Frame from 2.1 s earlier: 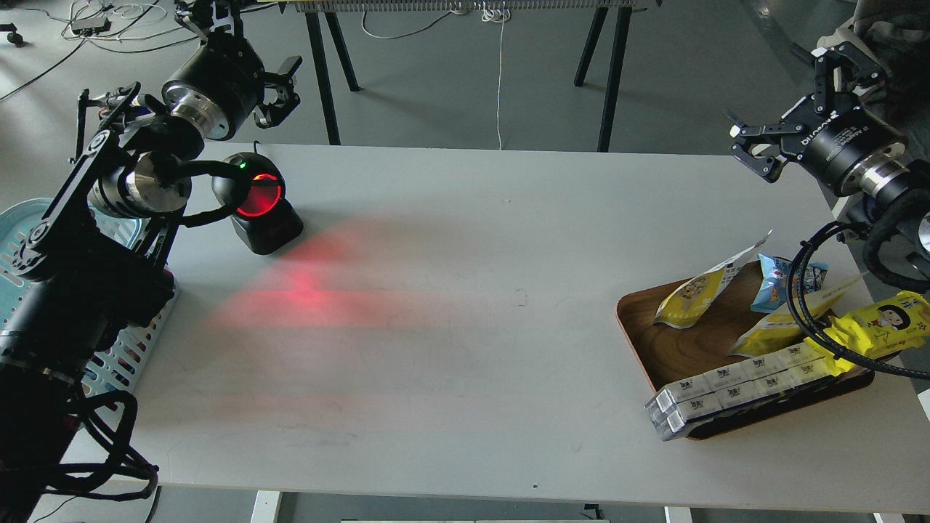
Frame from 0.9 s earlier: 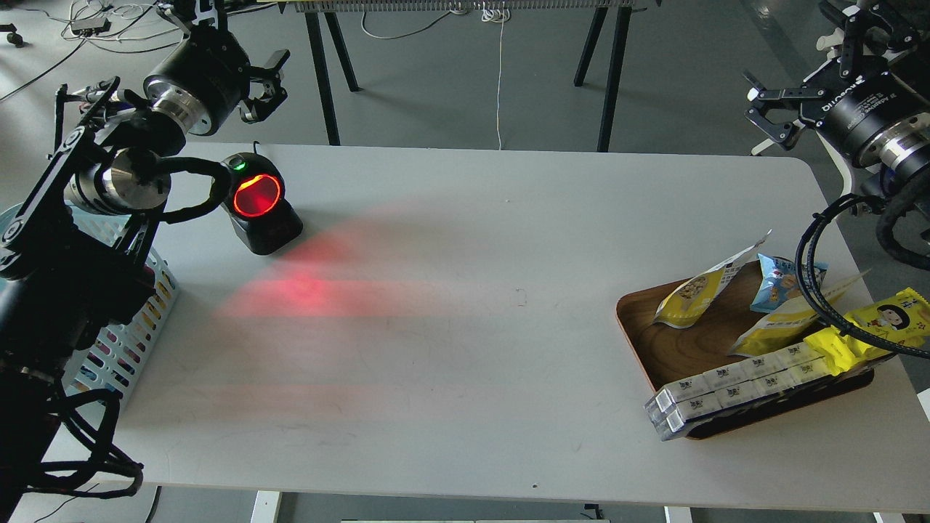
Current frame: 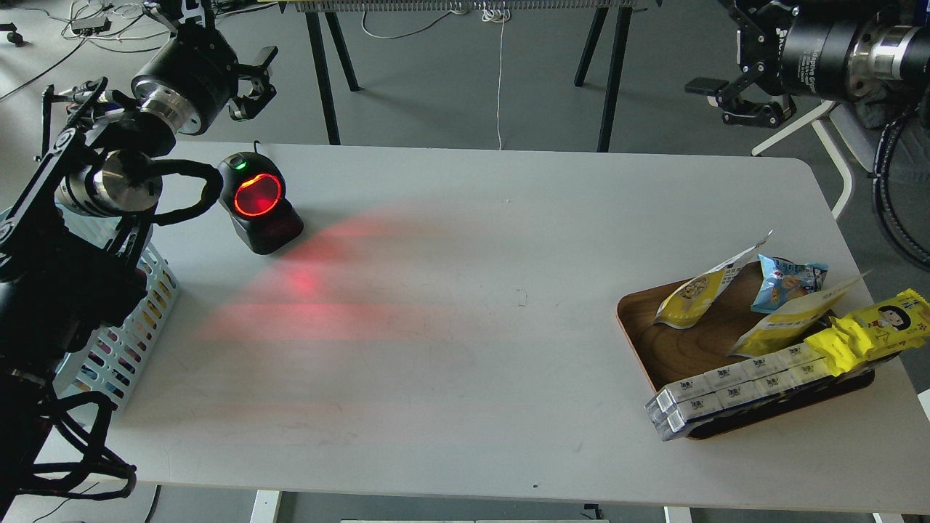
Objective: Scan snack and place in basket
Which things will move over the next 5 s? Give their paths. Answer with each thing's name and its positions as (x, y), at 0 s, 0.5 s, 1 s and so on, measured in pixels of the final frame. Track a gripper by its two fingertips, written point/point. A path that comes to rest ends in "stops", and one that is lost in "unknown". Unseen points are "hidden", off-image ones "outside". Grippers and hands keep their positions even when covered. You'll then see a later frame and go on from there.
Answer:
yellow and white snack pouch: (702, 291) (702, 291) (702, 291) (701, 291) (700, 290) (693, 268) (621, 181) (513, 236) (440, 283) (404, 304) (396, 310)
robot's right gripper: (682, 0)/(689, 85) (724, 140)/(757, 210) (732, 189)/(757, 257) (718, 234)/(730, 269) (721, 253)/(721, 254) (734, 235)/(734, 235) (663, 125)/(663, 125) (532, 186)/(532, 186) (459, 236)/(460, 236) (416, 256)/(416, 256) (407, 265)/(407, 266)

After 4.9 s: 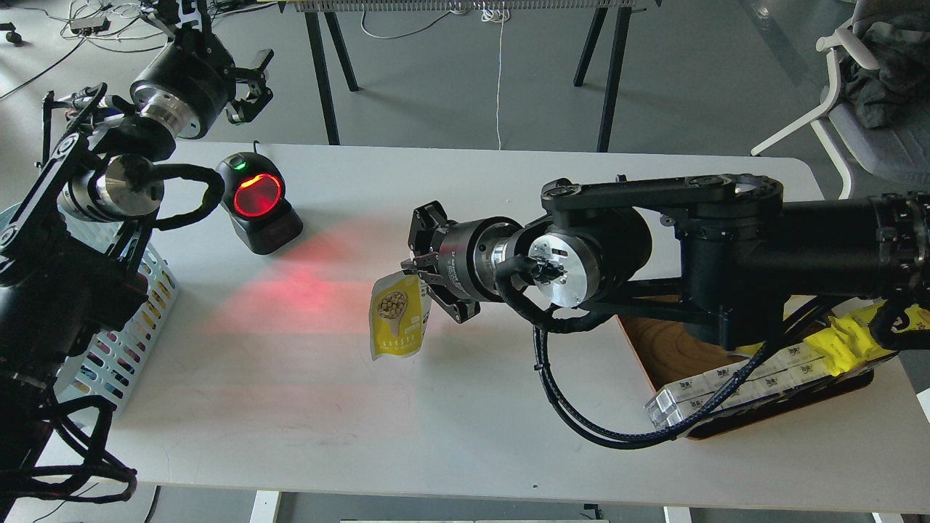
yellow and white snack pouch: (398, 312) (409, 300) (429, 289) (429, 289) (429, 289) (429, 289) (429, 289) (429, 289) (429, 289) (429, 289) (432, 275)
robot's left gripper: outside/(277, 64) outside/(276, 66) outside/(274, 65) outside/(217, 43) outside (259, 18)/(225, 57) (326, 145)/(266, 118) (403, 246)/(350, 207) (432, 285)/(380, 247) (411, 287)/(402, 281) (411, 279)/(410, 279)
robot's right gripper: (407, 266)/(407, 266) (435, 262)/(435, 263) (441, 207)/(466, 269) (532, 75)/(541, 156) outside/(759, 37) outside/(777, 36) (835, 22)/(760, 82) (820, 34)/(749, 94) (808, 37)/(739, 97) stops

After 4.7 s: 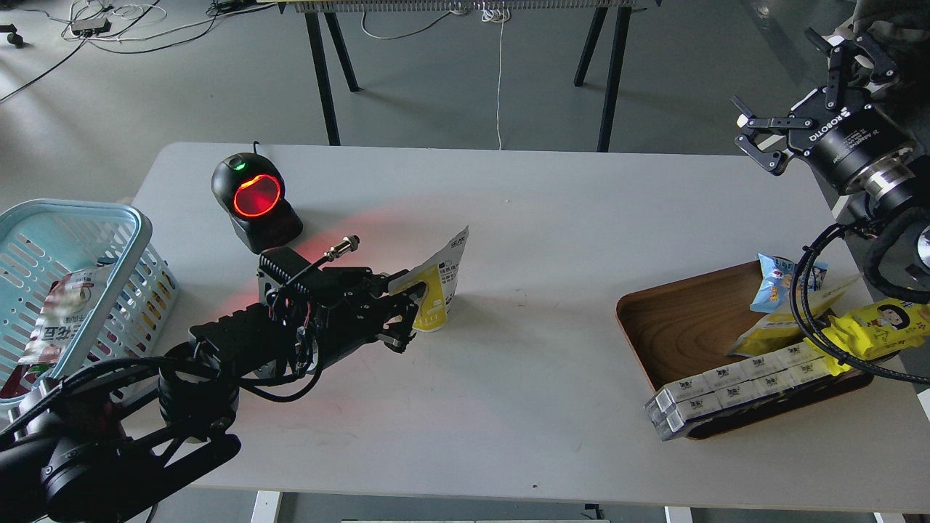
yellow and white snack pouch: (429, 288) (435, 262) (423, 238) (373, 232) (349, 237) (341, 238) (338, 238) (333, 238) (361, 229) (373, 211) (326, 180)
robot's left gripper: (408, 284)/(407, 283) (417, 270)/(416, 270) (388, 223)/(388, 223) (333, 218)/(332, 218) (314, 224)/(313, 223) (310, 226)/(309, 226) (308, 223)/(307, 222) (304, 224)/(303, 223) (343, 214)/(342, 213) (347, 182)/(346, 182) (305, 171)/(304, 170)
robot's right gripper: (805, 36)/(736, 95) (805, 31)/(736, 91) (804, 29)/(735, 90) (804, 30)/(734, 90) (802, 30)/(734, 91) (802, 31)/(734, 92) (797, 33)/(729, 94) (796, 35)/(728, 96) (788, 36)/(721, 96) stops

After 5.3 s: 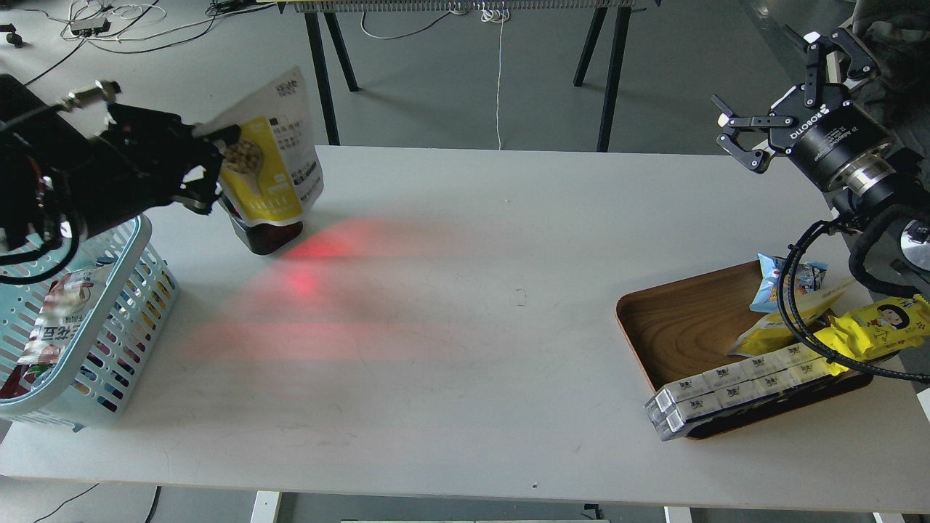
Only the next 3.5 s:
yellow and white snack pouch: (267, 155) (95, 99) (25, 188) (6, 293) (17, 333) (23, 351) stops
robot's left gripper: (226, 131)/(225, 131) (33, 76)/(32, 76) outside outside outside outside outside/(134, 52) (258, 24)/(292, 89)

